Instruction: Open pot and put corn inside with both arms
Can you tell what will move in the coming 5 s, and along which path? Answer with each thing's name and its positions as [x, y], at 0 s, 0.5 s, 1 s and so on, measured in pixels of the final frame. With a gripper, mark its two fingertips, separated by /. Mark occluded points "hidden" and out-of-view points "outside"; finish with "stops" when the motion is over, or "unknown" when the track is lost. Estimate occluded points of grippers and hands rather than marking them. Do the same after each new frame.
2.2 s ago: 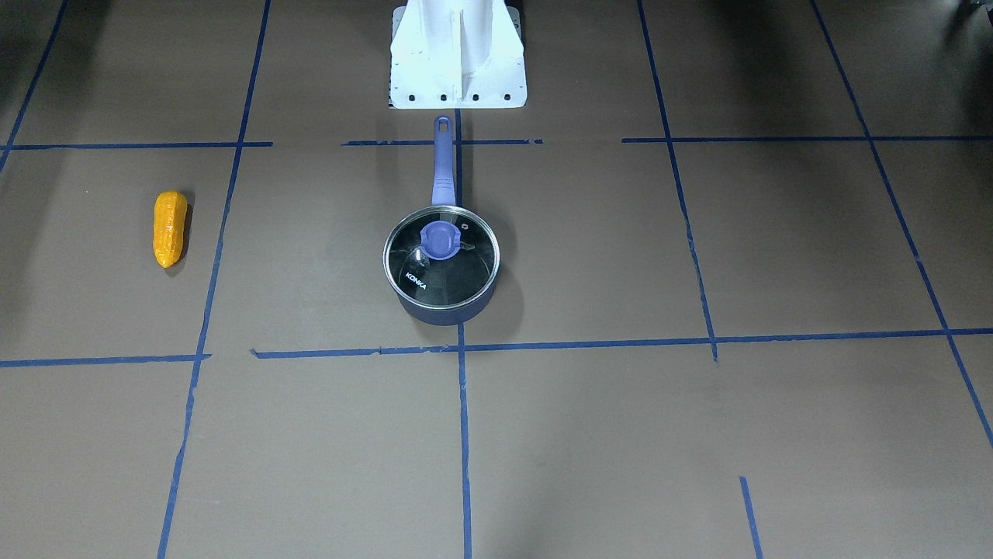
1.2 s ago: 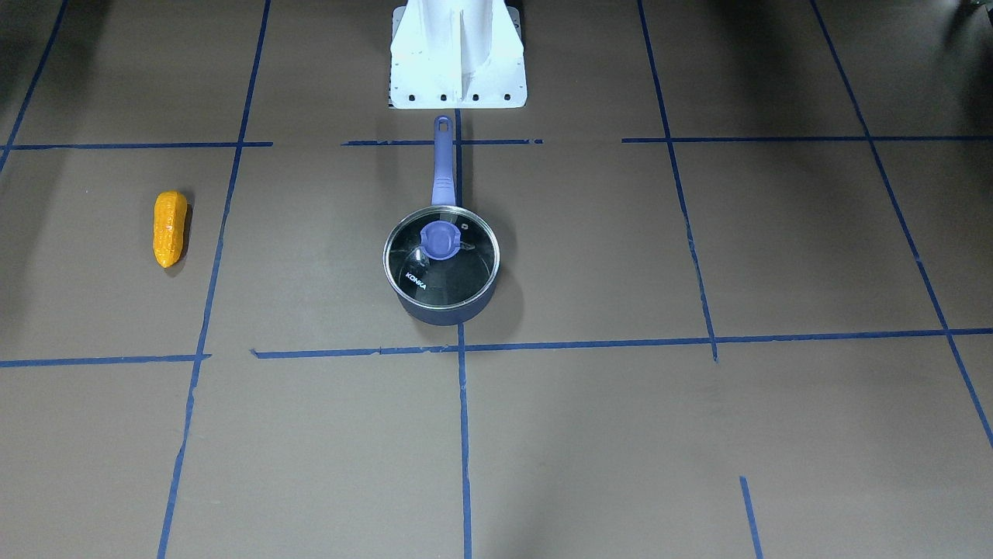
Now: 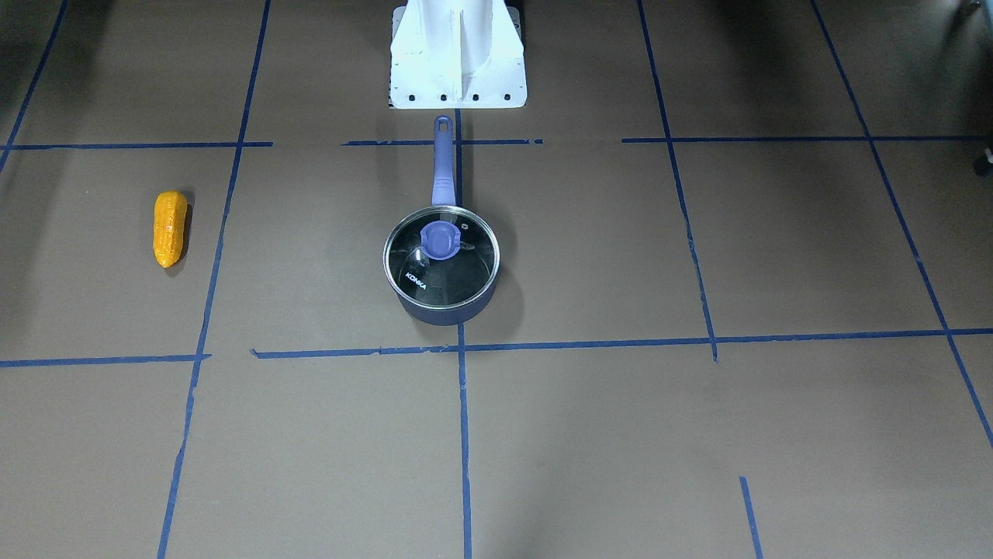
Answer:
glass lid with blue knob: [441, 256] [441, 256] [441, 256] [441, 256] [441, 256] [441, 256] [441, 256] [441, 256] [441, 256] [462, 252] [494, 247]
robot's left gripper: outside/[979, 173] [902, 141]/[839, 139] [696, 151]/[635, 153] [557, 172]/[494, 181] [480, 196]/[418, 206] [465, 212]/[405, 222] [465, 226]/[406, 236] [467, 234]/[410, 245] [458, 240]/[418, 248] [452, 236]/[414, 242] [482, 226]/[443, 232]

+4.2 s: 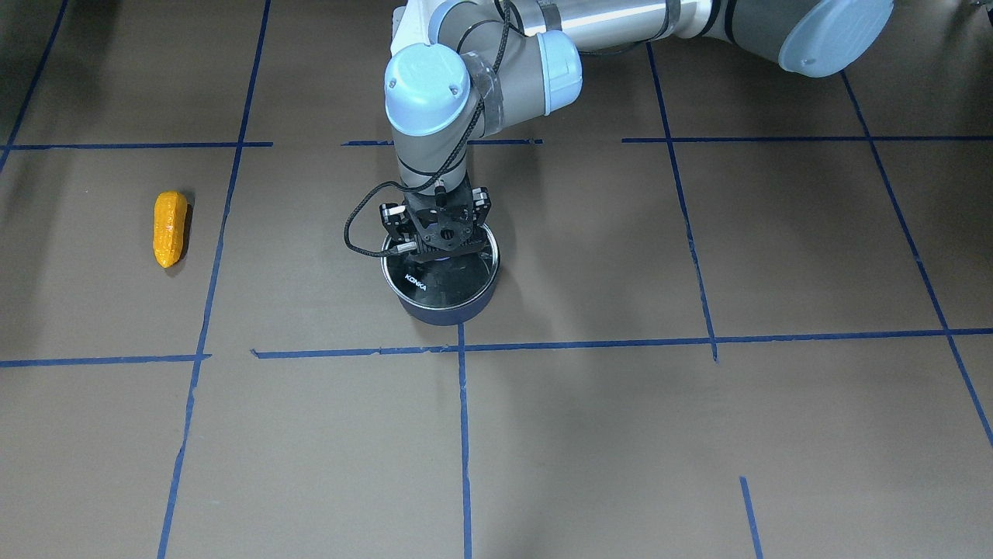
glass lid with blue knob: [441, 256] [473, 251] [505, 245] [542, 241] [583, 238] [624, 236] [624, 248] [625, 260] stops
robot's left gripper: [455, 240]/[417, 247] [454, 234]/[415, 240] [504, 225]/[465, 230] [577, 216]/[538, 221] [618, 212]/[578, 217] [644, 215]/[604, 218] [657, 222]/[618, 225] [652, 243]/[615, 246] stops
robot's right gripper: outside outside outside outside [84, 240]/[28, 239] [165, 231]/[112, 231] [194, 223]/[142, 224] [192, 222]/[139, 223] [191, 225]/[139, 225] [194, 225]/[143, 225] [189, 225]/[152, 225]

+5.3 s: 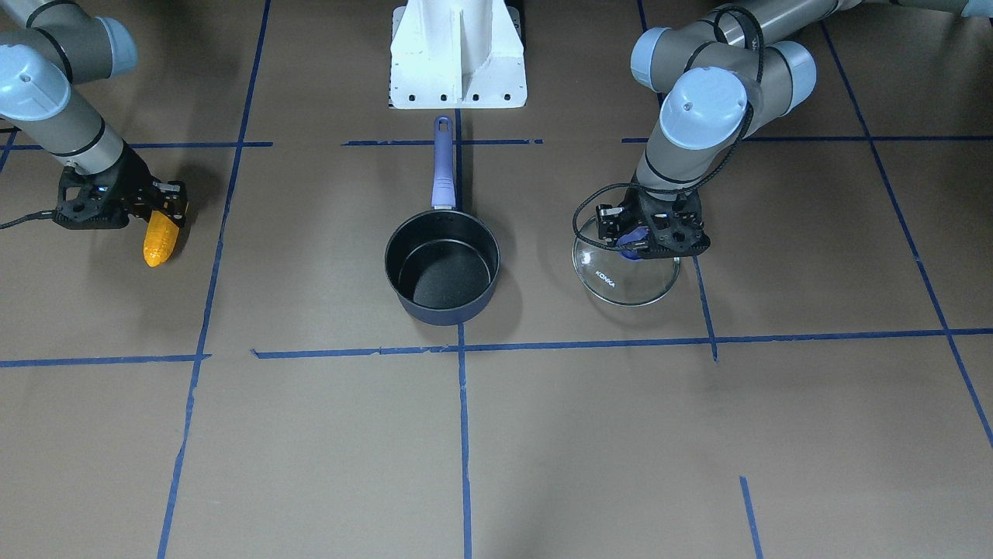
yellow corn cob: [163, 230] [161, 223] [182, 218] [249, 216] [315, 214] [374, 219] [413, 240] [434, 254] [443, 262] [452, 270] [452, 270]
robot's left gripper: [645, 244]/[610, 247] [638, 239]/[604, 241] [637, 240]/[603, 242] [638, 240]/[603, 242] [648, 239]/[597, 242] [664, 238]/[611, 241] [735, 230]/[679, 227] [837, 229]/[779, 225] [925, 215]/[865, 210] outside/[943, 205] outside
robot's right gripper: [182, 225]/[160, 226] [176, 223]/[153, 224] [187, 212]/[164, 215] [245, 214]/[221, 217] [334, 200]/[309, 203] [398, 213]/[373, 216] [438, 234]/[414, 236] [459, 245]/[429, 248] [475, 237]/[416, 242] [393, 238]/[329, 245] [212, 274]/[138, 288]

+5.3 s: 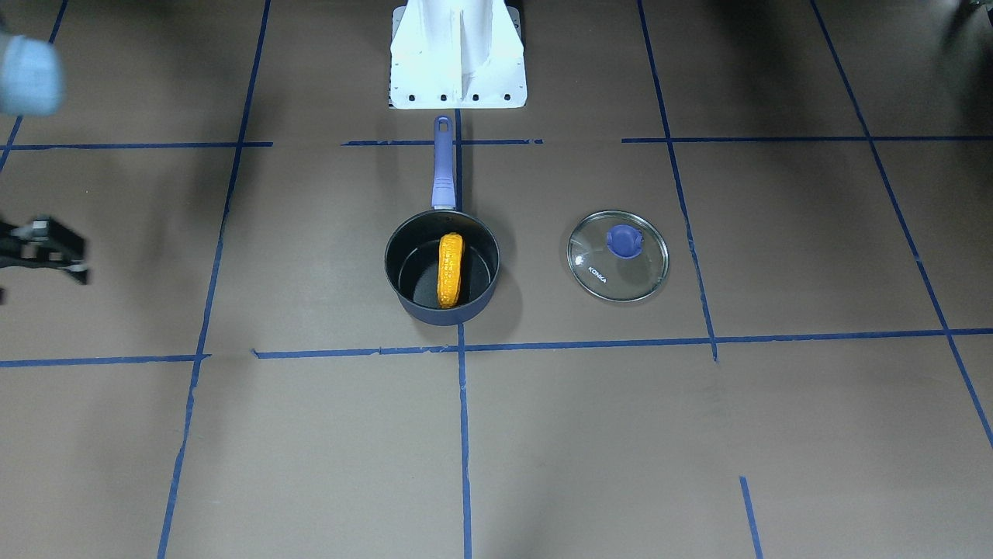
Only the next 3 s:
robot's right gripper: [88, 278]/[9, 297] outside outside outside outside outside outside

